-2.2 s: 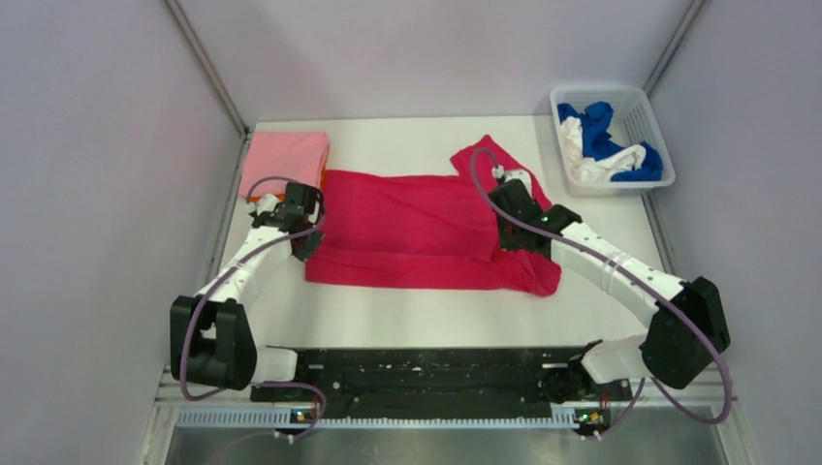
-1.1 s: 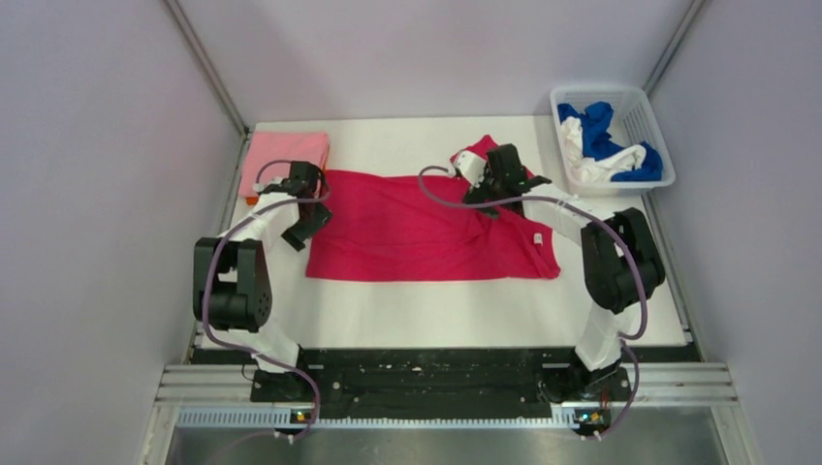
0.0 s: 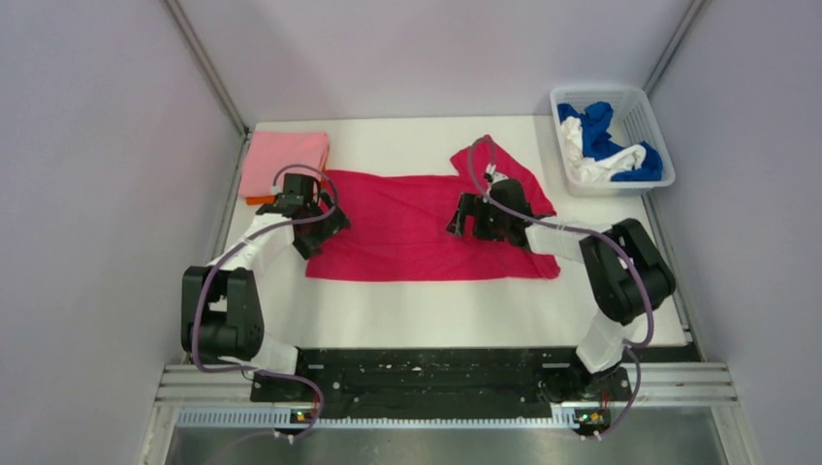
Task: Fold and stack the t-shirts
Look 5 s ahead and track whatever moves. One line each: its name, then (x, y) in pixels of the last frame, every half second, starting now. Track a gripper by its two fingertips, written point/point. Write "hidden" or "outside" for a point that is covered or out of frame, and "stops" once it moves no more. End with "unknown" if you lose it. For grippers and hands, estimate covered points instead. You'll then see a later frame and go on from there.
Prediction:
red t-shirt: (437, 224) (437, 224) (436, 230) (443, 257) (450, 270) stops
robot's left gripper: (323, 250)/(348, 228) (329, 245)/(354, 224) (335, 242)/(361, 222) (336, 286)/(365, 268) (333, 302)/(362, 282) (328, 255)/(358, 234) (321, 218)/(343, 204) (327, 219)/(335, 214) (333, 220)/(333, 220) stops
robot's right gripper: (447, 229)/(475, 232) (450, 208)/(482, 209) (477, 242)/(510, 248) (494, 283)/(527, 293) (504, 286)/(539, 295) (496, 253)/(531, 259) (488, 230)/(524, 236) (495, 225)/(530, 231) (493, 189)/(527, 195) (480, 167)/(503, 167) (487, 174)/(506, 173)

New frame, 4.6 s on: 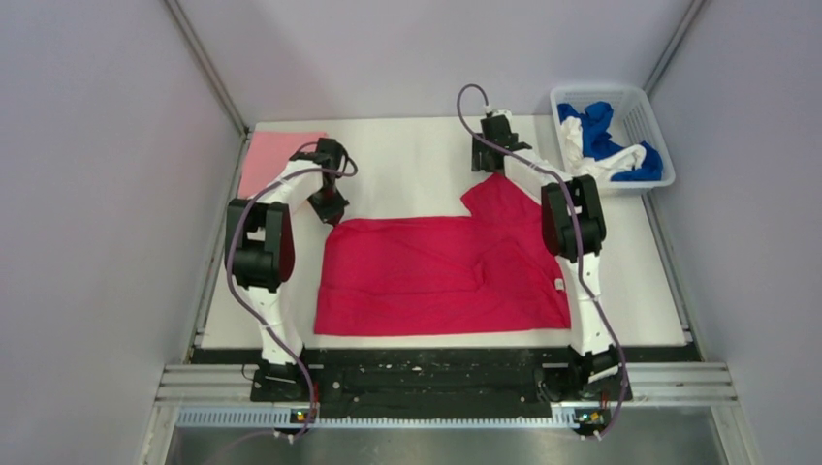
red t-shirt: (452, 270) (452, 270) (452, 271) (454, 273) (456, 281) (454, 287) (449, 290) stops
robot's left gripper: (335, 225)/(335, 225) (335, 225)/(335, 225) (336, 223)/(336, 223) (335, 231)/(335, 231) (329, 250)/(329, 250) (328, 262)/(328, 262) (328, 274)/(328, 274) (315, 284)/(324, 279) (319, 276)/(346, 259) (346, 286)/(373, 272) (334, 299)/(362, 285)
robot's right gripper: (479, 167)/(502, 166) (489, 177)/(507, 175) (498, 180)/(499, 180) (517, 184)/(517, 184) (536, 202)/(536, 202) (542, 222)/(542, 222) (543, 267)/(544, 268) (529, 311)/(536, 313) (503, 266)/(535, 276) (474, 268)/(506, 270) (450, 320)/(479, 308)

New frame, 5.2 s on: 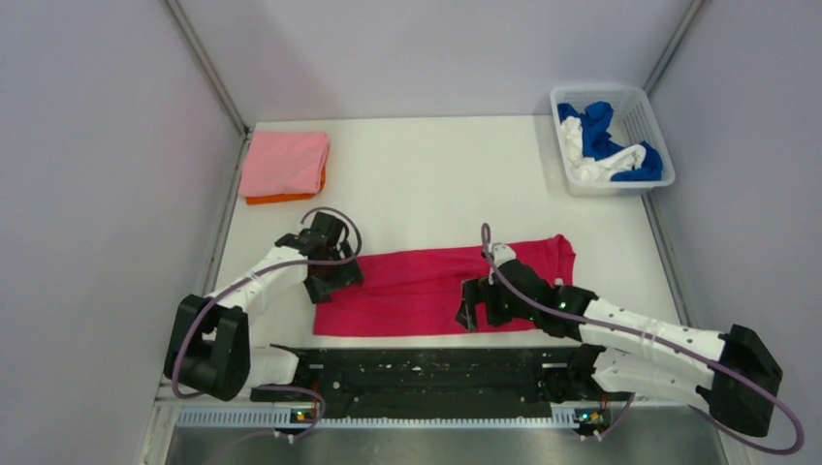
red t-shirt: (448, 290) (448, 290) (437, 279) (429, 254) (428, 219) (428, 216) (428, 216) (428, 216) (428, 220) (432, 246) (434, 225)
robot's left gripper: (331, 299)/(359, 285) (350, 265)/(378, 253) (362, 287)/(389, 276) (387, 296)/(412, 283) (414, 296)/(439, 279) (396, 261)/(424, 245) (366, 303)/(392, 294) (379, 309)/(395, 303) (392, 308)/(392, 308) (389, 335)/(389, 335) (397, 274)/(397, 274)
robot's right gripper: (457, 317)/(488, 307) (483, 316)/(515, 324) (492, 276)/(521, 291) (466, 195)/(494, 204) (427, 152)/(451, 157) (461, 174)/(492, 179) (453, 278)/(481, 281) (449, 312)/(469, 314) (453, 320)/(453, 320) (453, 355)/(453, 355) (457, 292)/(457, 292)

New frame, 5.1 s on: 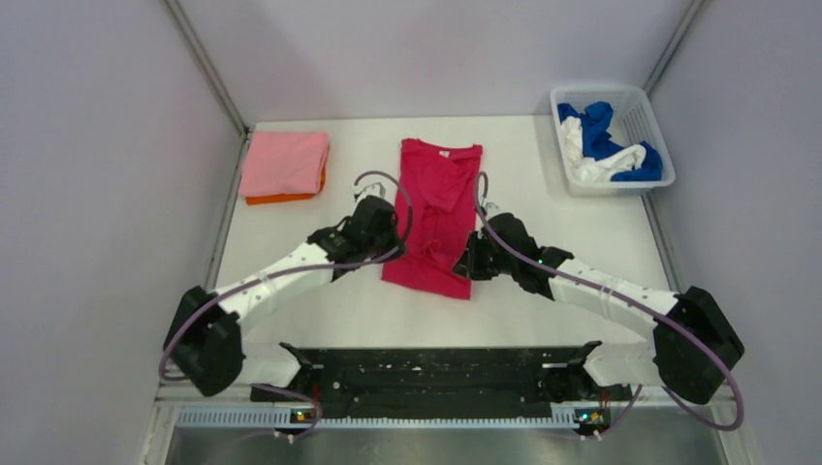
red t-shirt: (434, 220) (434, 211) (434, 211) (434, 211) (434, 211) (434, 211) (435, 213) (436, 220) (430, 251) stops
robot's left gripper: (404, 249)/(404, 249) (402, 219)/(402, 219) (404, 214)/(412, 212) (385, 199)/(414, 187) (367, 263)/(397, 250) (380, 271)/(395, 263) (392, 264)/(392, 264) (387, 276)/(387, 276) (369, 276)/(369, 276) (373, 239)/(373, 239) (389, 204)/(389, 204)
robot's right gripper: (454, 269)/(454, 269) (457, 233)/(457, 233) (459, 229)/(461, 229) (455, 196)/(481, 208) (462, 257)/(488, 268) (459, 270)/(479, 279) (457, 267)/(470, 273) (463, 284)/(463, 284) (459, 307)/(459, 307) (470, 269)/(470, 269) (473, 242)/(473, 242)

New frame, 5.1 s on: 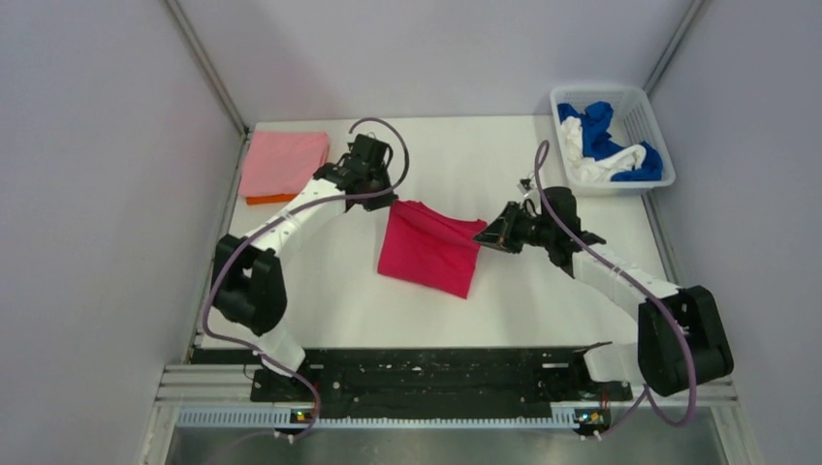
red t-shirt: (433, 248) (433, 248) (433, 248) (433, 248) (437, 246) (398, 215) (345, 175) (321, 155) (307, 142) (294, 150) (286, 158)
robot's left gripper: (390, 202)/(390, 202) (389, 207)/(391, 207) (370, 214)/(401, 205) (387, 238)/(411, 232) (412, 237)/(412, 237) (368, 205)/(368, 205) (324, 158)/(324, 158) (306, 128)/(306, 128) (297, 112)/(297, 112) (271, 123)/(271, 123) (226, 140)/(259, 132)
robot's right gripper: (473, 239)/(473, 239) (471, 235)/(471, 235) (479, 206)/(497, 222) (483, 225)/(498, 236) (492, 230)/(513, 239) (499, 237)/(524, 246) (511, 239)/(539, 250) (513, 240)/(542, 251) (515, 240)/(544, 252) (517, 240)/(547, 253) (522, 242)/(553, 254)

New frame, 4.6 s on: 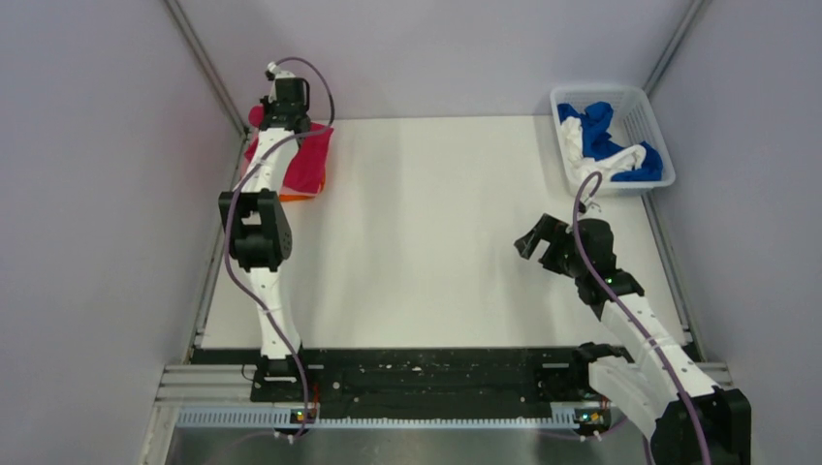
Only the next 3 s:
robot's left gripper: (264, 133)/(264, 133) (221, 137)/(253, 127) (265, 137)/(295, 124) (305, 132)/(331, 119) (318, 141)/(341, 128) (332, 119)/(365, 110) (328, 245)/(361, 235)
robot's right gripper: (518, 242)/(548, 254) (523, 241)/(554, 253) (525, 239)/(556, 251) (526, 240)/(558, 252) (528, 241)/(561, 253) (533, 238)/(564, 253) (529, 244)/(560, 258)

